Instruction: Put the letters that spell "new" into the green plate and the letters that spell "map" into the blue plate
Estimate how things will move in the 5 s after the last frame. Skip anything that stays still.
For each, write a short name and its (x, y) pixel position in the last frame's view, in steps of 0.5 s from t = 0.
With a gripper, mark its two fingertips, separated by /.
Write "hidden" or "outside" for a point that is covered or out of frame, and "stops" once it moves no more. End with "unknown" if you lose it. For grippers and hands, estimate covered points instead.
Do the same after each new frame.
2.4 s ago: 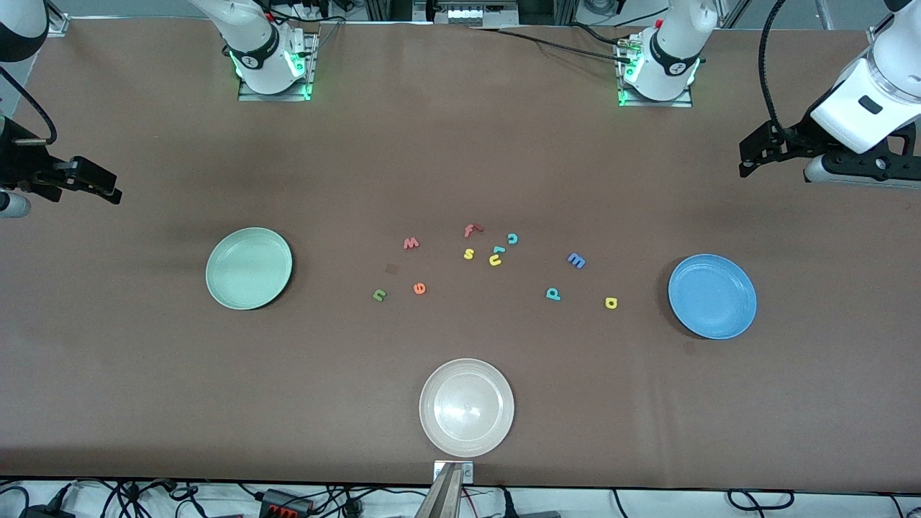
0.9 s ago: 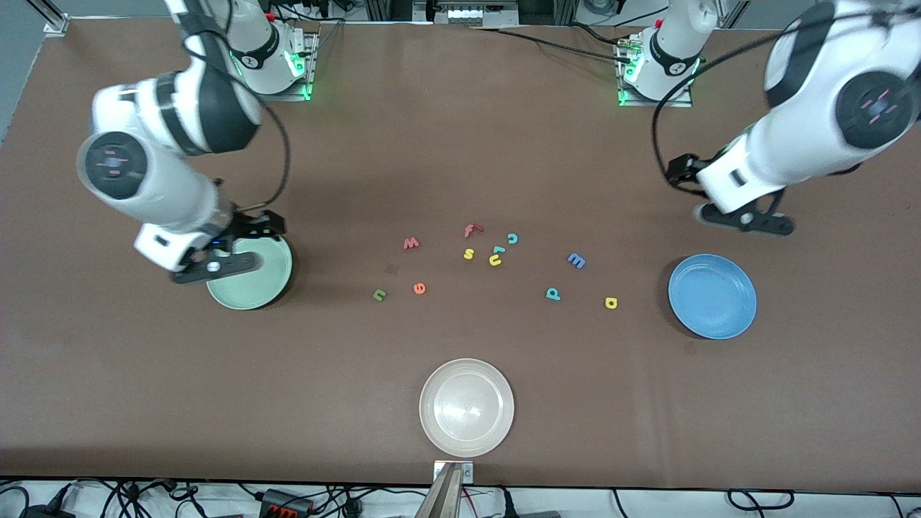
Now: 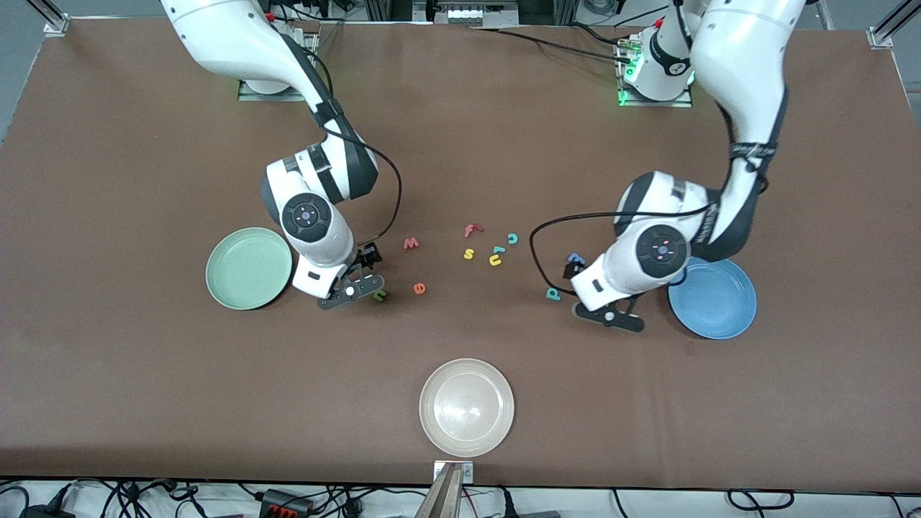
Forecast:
green letter n: (380, 295) hidden hidden hidden hidden hidden hidden hidden hidden (245, 258) hidden
robot's left gripper: (575, 279)/(615, 290) (539, 291)/(575, 306) (534, 287)/(564, 301) (541, 292)/(559, 300) (548, 296)/(561, 301) (610, 281)/(626, 285) (672, 275)/(688, 279) (687, 284)/(702, 288) (666, 282)/(704, 295) (608, 282)/(647, 292) (594, 292)/(627, 299)
robot's right gripper: (332, 281)/(368, 267) (351, 291)/(378, 279) (366, 296)/(390, 284) (363, 301)/(386, 288) (365, 304)/(387, 291) (373, 303)/(384, 296) (360, 302)/(369, 297) (282, 279)/(293, 275) (260, 258)/(270, 255) (234, 266)/(248, 261) (248, 275)/(289, 262)

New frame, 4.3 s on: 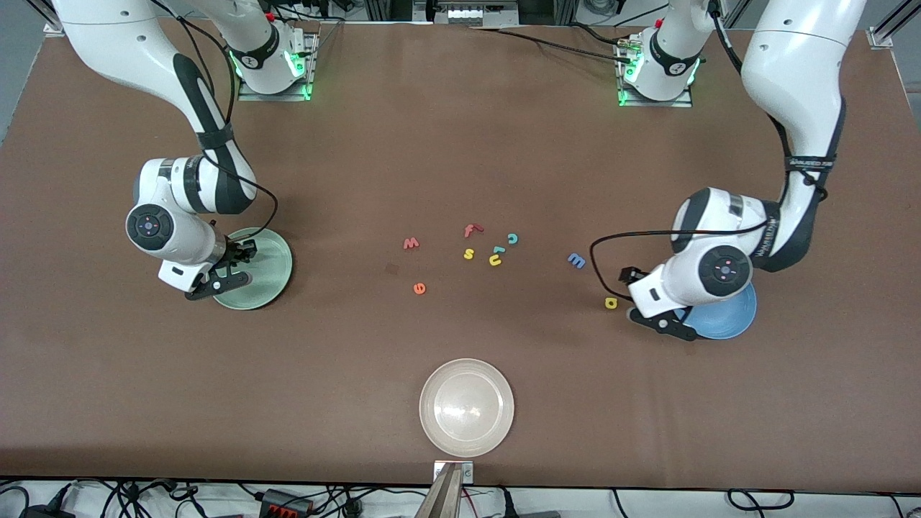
yellow letter a: (610, 302) hidden hidden hidden hidden hidden hidden hidden hidden (707, 276) (707, 276)
robot's left gripper: (631, 282)/(670, 296) (594, 288)/(632, 296) (597, 294)/(621, 298) (604, 298)/(615, 299) (617, 296)/(628, 297) (691, 274)/(703, 277) (707, 269)/(719, 272) (684, 263)/(719, 272) (612, 253)/(653, 251) (570, 265)/(602, 244) (556, 266)/(580, 245)
robot's right gripper: (235, 263)/(246, 260) (226, 273)/(256, 264) (321, 260)/(360, 250) (363, 239)/(400, 243) (385, 227)/(413, 249) (394, 233)/(412, 257) (399, 236)/(411, 256) (403, 235)/(414, 251) (407, 237)/(415, 249) (407, 239)/(413, 247) (329, 248)/(338, 254)

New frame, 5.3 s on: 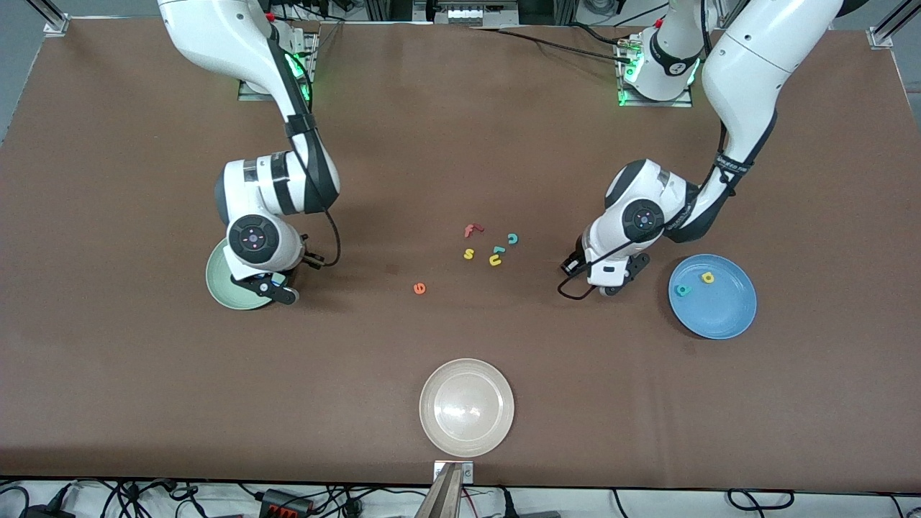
robot's left gripper: (565, 265)/(579, 252) (572, 266)/(584, 255) (569, 261)/(577, 255) (587, 257)/(596, 252) (670, 272)/(682, 271) (706, 288)/(718, 290) (698, 293)/(730, 300) (697, 275)/(741, 288) (721, 242)/(772, 257) (753, 211)/(808, 218) (769, 188)/(828, 194)
robot's right gripper: (292, 252)/(303, 256) (255, 253)/(266, 256) (256, 260)/(267, 262) (248, 264)/(279, 268) (303, 277)/(344, 276) (367, 282)/(407, 278) (394, 287)/(431, 284) (406, 288)/(432, 286) (410, 290)/(425, 289) (410, 290)/(421, 290) (317, 291)/(329, 289)

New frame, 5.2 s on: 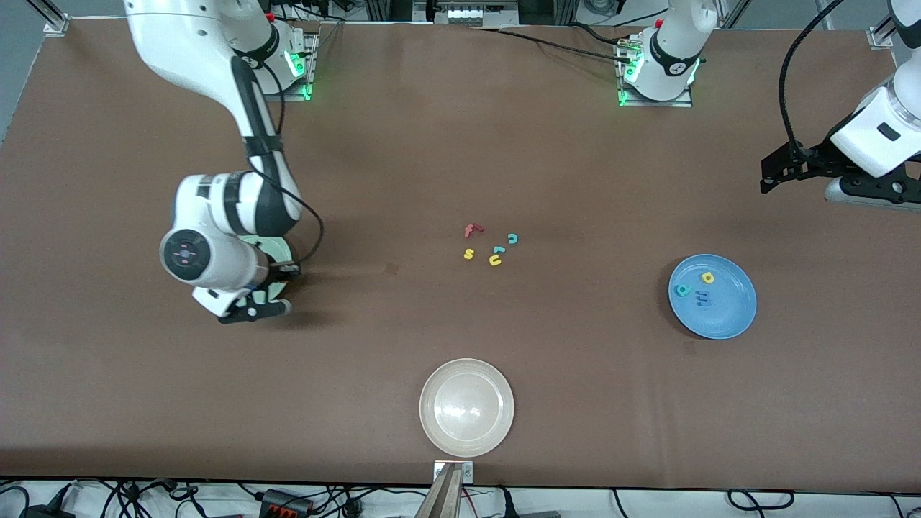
robot's right gripper: (275, 278)/(287, 276) (246, 268)/(258, 264) (237, 278)/(248, 275) (215, 287)/(251, 275) (186, 277)/(231, 268) (175, 260)/(222, 265) (95, 235)/(152, 237) (36, 224)/(95, 227) (39, 196)/(96, 199) (58, 194)/(114, 195) (53, 202)/(111, 203)

